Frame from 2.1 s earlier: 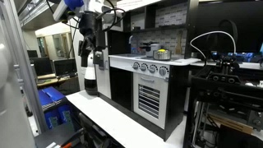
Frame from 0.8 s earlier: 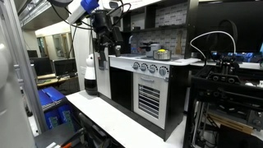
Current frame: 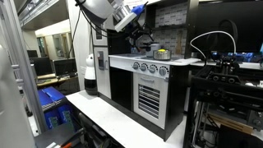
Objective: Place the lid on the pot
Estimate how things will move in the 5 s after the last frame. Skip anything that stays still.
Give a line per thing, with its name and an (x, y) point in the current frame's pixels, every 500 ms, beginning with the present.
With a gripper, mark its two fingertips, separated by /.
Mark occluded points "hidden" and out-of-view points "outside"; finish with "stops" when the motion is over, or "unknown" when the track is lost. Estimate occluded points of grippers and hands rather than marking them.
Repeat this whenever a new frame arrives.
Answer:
black robot gripper: (139, 51)/(153, 41) (148, 45)/(159, 29) (152, 39)/(162, 25) (155, 36)/(163, 22) (157, 37)/(165, 23) (157, 37)/(165, 23) (157, 37)/(165, 24) (155, 35)/(163, 22) (156, 33)/(162, 18) (157, 31)/(164, 18) (159, 29)/(164, 22)

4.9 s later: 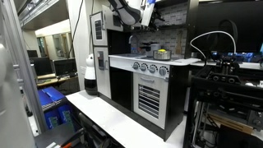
silver pot lid: (167, 25) (167, 24) (167, 24) (165, 24) (162, 24) (161, 31) (160, 40) (159, 44) (161, 46) (161, 47) (162, 48)
black robot gripper: (159, 30)/(165, 21) (160, 27)/(163, 24) (161, 26)/(162, 25) (159, 26)/(160, 24) (156, 25)/(157, 23) (153, 31)/(154, 29) (151, 38)/(153, 37) (152, 43)/(153, 41) (153, 45)/(154, 43) (153, 46)/(154, 45) (154, 48)/(155, 46)

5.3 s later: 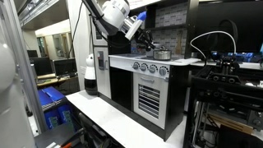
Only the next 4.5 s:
black robot gripper: (154, 49)/(155, 47) (154, 49)/(155, 47) (155, 49)/(156, 47) (153, 49)/(157, 46) (150, 50)/(159, 43) (148, 50)/(160, 39) (146, 50)/(162, 36) (145, 48)/(162, 38) (144, 45)/(162, 38) (138, 38)/(158, 32)

